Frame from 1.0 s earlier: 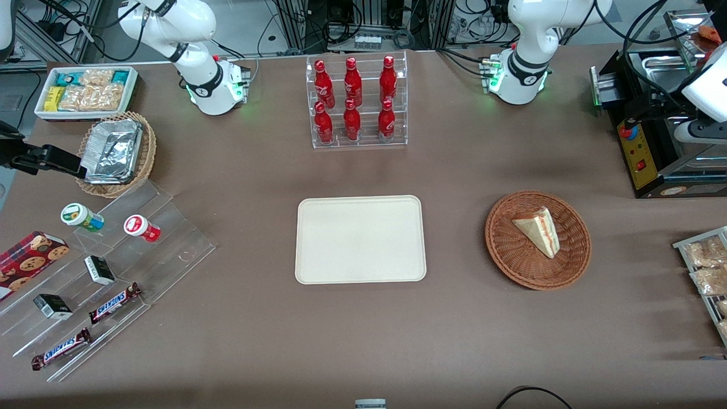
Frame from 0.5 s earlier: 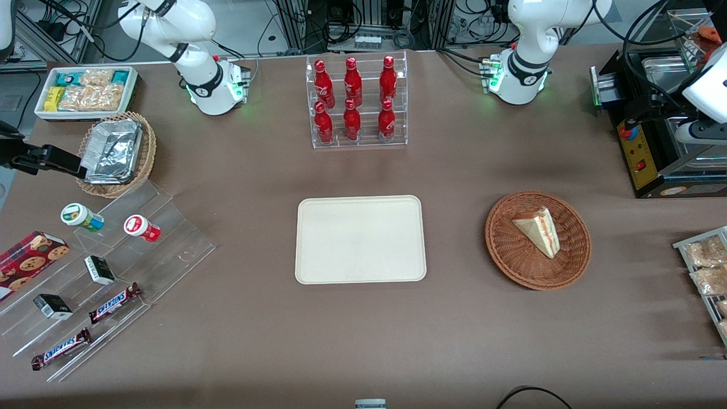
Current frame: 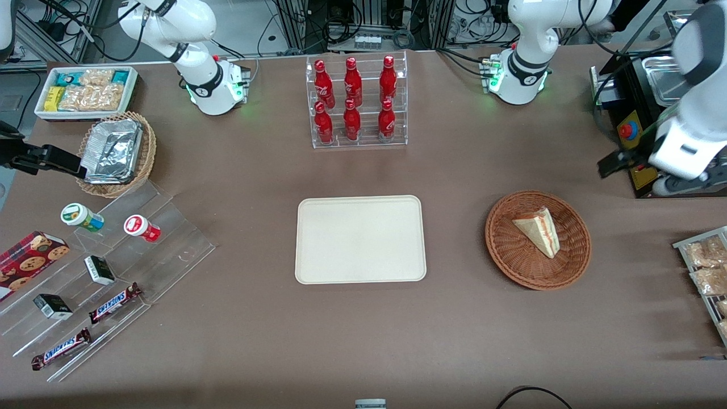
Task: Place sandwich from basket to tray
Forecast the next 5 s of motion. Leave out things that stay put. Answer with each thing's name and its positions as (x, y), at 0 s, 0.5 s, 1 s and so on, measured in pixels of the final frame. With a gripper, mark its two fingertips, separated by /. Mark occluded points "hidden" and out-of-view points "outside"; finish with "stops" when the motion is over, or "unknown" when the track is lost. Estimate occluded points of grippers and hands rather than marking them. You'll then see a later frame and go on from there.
triangular sandwich: (540, 231) (540, 231) (540, 231) (540, 231) (535, 227) (517, 211) (480, 198) (402, 194) (366, 210) (361, 226) (359, 228)
gripper: (602, 174)/(643, 164) (567, 205)/(593, 187) (538, 221)/(559, 202) (532, 227)/(552, 209) (536, 226)/(543, 220) (530, 217)/(534, 213) (472, 177)/(477, 175) (388, 167)/(393, 167) (359, 192)/(364, 192) (359, 211)/(364, 211) (354, 217)/(359, 217)

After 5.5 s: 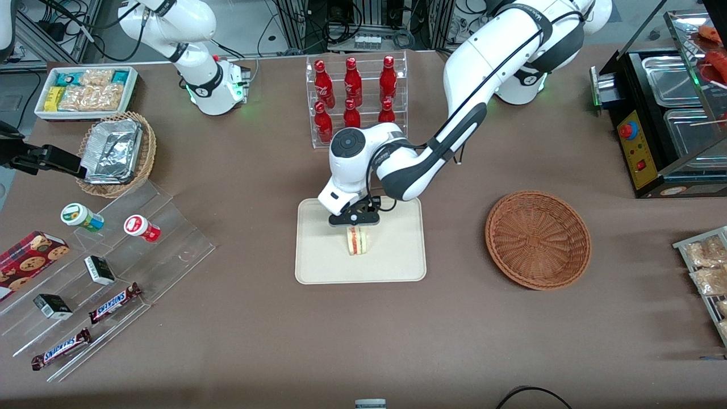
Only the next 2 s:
gripper: (346, 219)/(365, 218) (368, 210)/(402, 200) (448, 190)/(488, 174) (535, 172)/(581, 162) (638, 122)/(688, 119)

